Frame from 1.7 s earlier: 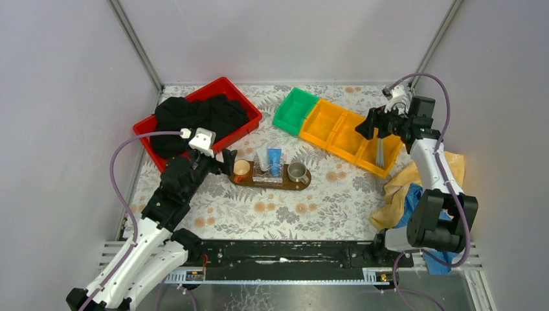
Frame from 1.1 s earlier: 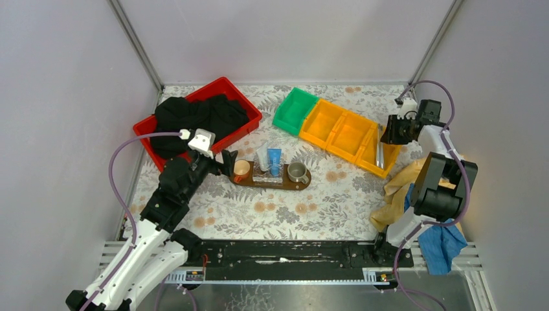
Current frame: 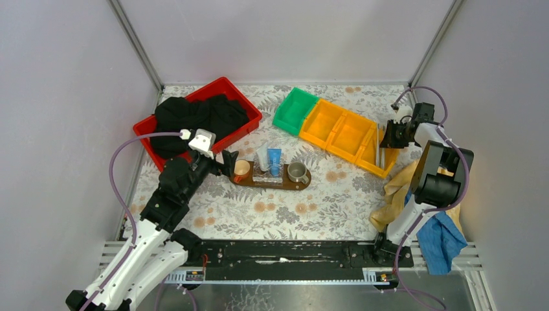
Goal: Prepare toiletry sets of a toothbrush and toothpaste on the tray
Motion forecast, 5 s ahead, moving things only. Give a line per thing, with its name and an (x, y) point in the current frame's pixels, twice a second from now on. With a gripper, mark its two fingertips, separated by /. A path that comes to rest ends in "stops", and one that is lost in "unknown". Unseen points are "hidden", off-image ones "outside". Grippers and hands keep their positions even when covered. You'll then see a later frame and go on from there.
pale blue toothbrush: (382, 149) (382, 143) (374, 139) (352, 146) (338, 155) (335, 159) (335, 160) (335, 161) (335, 161) (331, 163) (302, 171)
robot's left gripper: (213, 141)/(238, 151) (214, 141)/(238, 151) (231, 142)/(252, 155) (262, 144)/(269, 157) (297, 145)/(306, 155) (324, 139)/(331, 146) (337, 141)/(340, 145) (341, 143)/(341, 144) (337, 146)/(338, 148) (338, 149)/(338, 149) (304, 162)/(304, 162)
robot's right gripper: (382, 146)/(383, 146) (388, 135)/(389, 135) (373, 124)/(373, 124) (344, 140)/(344, 140) (333, 154)/(333, 153) (331, 156)/(331, 156) (331, 157)/(331, 156) (331, 158)/(331, 158) (330, 159)/(330, 158) (330, 160)/(330, 159) (330, 170)/(330, 152)

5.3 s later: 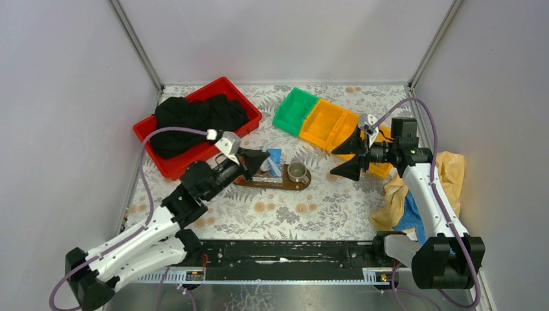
pale blue toothbrush: (269, 160) (256, 162) (255, 162) (255, 163) (256, 164) (257, 165) stops
robot's left gripper: (269, 152)/(269, 152) (247, 149)/(247, 149) (245, 147)/(245, 147) (247, 153)/(247, 153) (250, 156)/(250, 156) (253, 156)/(253, 156) (255, 158)/(255, 158) (256, 157)/(256, 157) (257, 160)/(257, 160) stops

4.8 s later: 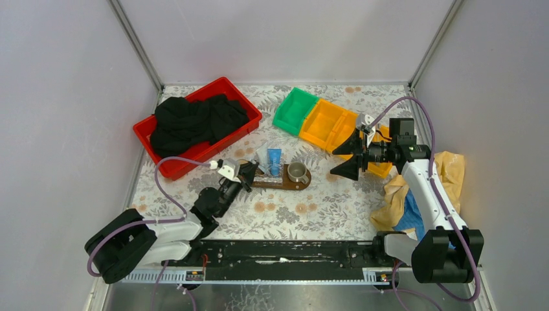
robot's left gripper: (256, 160)/(257, 161) (254, 161)/(257, 162) (252, 161)/(257, 163) (251, 161)/(255, 163) (247, 160)/(257, 166) (235, 159)/(255, 168) (235, 142)/(256, 151) (234, 145)/(258, 158) (222, 149)/(246, 161) stops
robot's right gripper: (330, 171)/(332, 153) (330, 171)/(332, 153) (330, 171)/(332, 153) (330, 171)/(332, 153) (330, 171)/(332, 153) (330, 171)/(332, 153) (335, 158)/(344, 143) (362, 137)/(378, 134) (379, 134)/(387, 134) (376, 147)/(381, 147) (383, 141)/(383, 141)

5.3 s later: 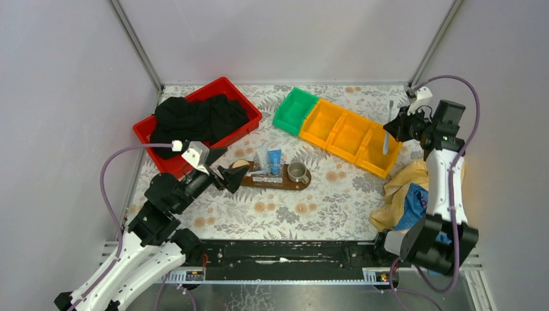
pale blue toothbrush: (388, 127) (369, 136) (366, 144) (370, 143) (371, 143) (371, 141) (353, 146) (323, 157) (311, 166) (300, 174) (297, 175)
robot's left gripper: (230, 150)/(251, 166) (259, 156)/(267, 173) (293, 172)/(299, 192) (315, 158)/(319, 179) (343, 151)/(348, 166) (364, 153)/(368, 159) (358, 161)/(358, 161) (308, 174)/(308, 174) (292, 190)/(292, 190) (287, 193)/(287, 193) (283, 197)/(283, 197)
robot's right gripper: (386, 126)/(386, 126) (365, 134)/(365, 134) (362, 143)/(362, 143) (365, 141)/(365, 141) (365, 140)/(365, 140) (365, 140)/(365, 140) (362, 149)/(366, 132) (361, 153)/(366, 128) (355, 136)/(354, 130) (344, 74)/(347, 57) (327, 137)/(334, 109)

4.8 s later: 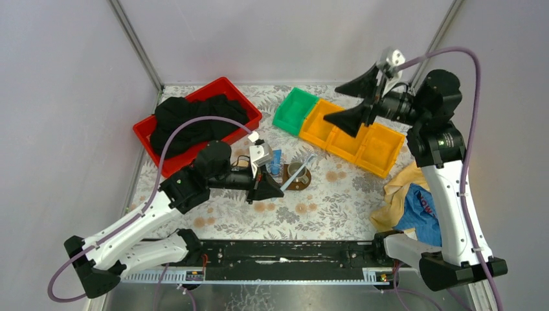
pale blue toothbrush: (297, 174) (296, 179) (308, 174) (313, 175) (313, 177) (311, 180) (305, 175) (285, 169) (273, 168) (268, 168) (265, 169)
robot's left gripper: (284, 193)/(284, 193) (285, 200)/(285, 200) (296, 195)/(296, 195) (301, 195)/(301, 195) (302, 196)/(302, 196) (301, 192)/(302, 199) (260, 154)/(275, 173) (210, 130)/(235, 132) (201, 141)/(226, 143) stops
robot's right gripper: (325, 114)/(335, 88) (335, 175)/(333, 142) (329, 180)/(326, 153) (325, 180)/(322, 161) (321, 174)/(320, 167) (321, 173)/(320, 170) (317, 166)/(317, 163) (288, 166)/(288, 162) (282, 157)/(283, 153) stops

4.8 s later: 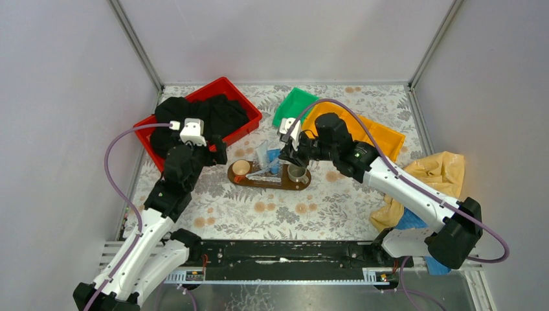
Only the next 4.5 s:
robot's right gripper: (279, 156)/(280, 153) (281, 157)/(282, 153) (280, 161)/(280, 158) (274, 166)/(275, 163) (274, 165)/(275, 162) (274, 167)/(275, 164) (274, 170)/(275, 167) (274, 173)/(275, 169) stops

